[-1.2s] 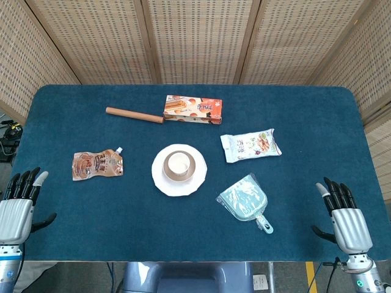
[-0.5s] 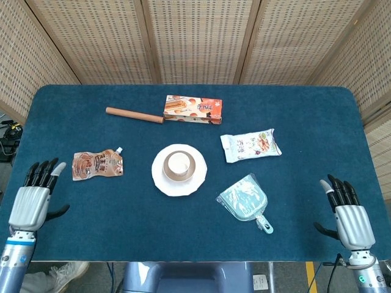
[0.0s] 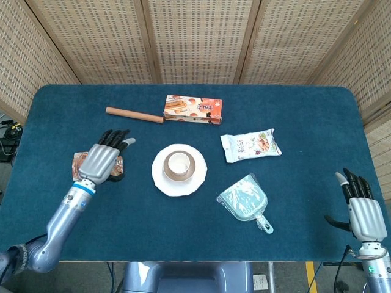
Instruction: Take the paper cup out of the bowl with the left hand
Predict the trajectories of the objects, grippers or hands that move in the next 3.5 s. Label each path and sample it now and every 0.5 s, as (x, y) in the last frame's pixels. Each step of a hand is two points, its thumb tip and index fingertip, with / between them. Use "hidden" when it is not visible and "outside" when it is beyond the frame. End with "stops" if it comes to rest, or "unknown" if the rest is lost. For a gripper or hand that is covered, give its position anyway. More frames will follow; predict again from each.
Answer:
white paper cup: (179, 164) (179, 164) (180, 164) (173, 163) (145, 165) (119, 181) (117, 184) (117, 184)
left robot hand: (123, 175)/(134, 140) (158, 172)/(171, 143) (172, 172)/(185, 146) (166, 171)/(176, 148) (137, 174)/(147, 150) (111, 192)/(119, 165) (102, 199)/(110, 161) (78, 201)/(76, 160)
right robot hand: (325, 216)/(336, 173) (336, 211)/(351, 169) (341, 209)/(360, 167) (341, 210)/(360, 168) (337, 211)/(355, 169) (333, 213)/(348, 171) (331, 216)/(345, 173) (327, 219)/(338, 176)

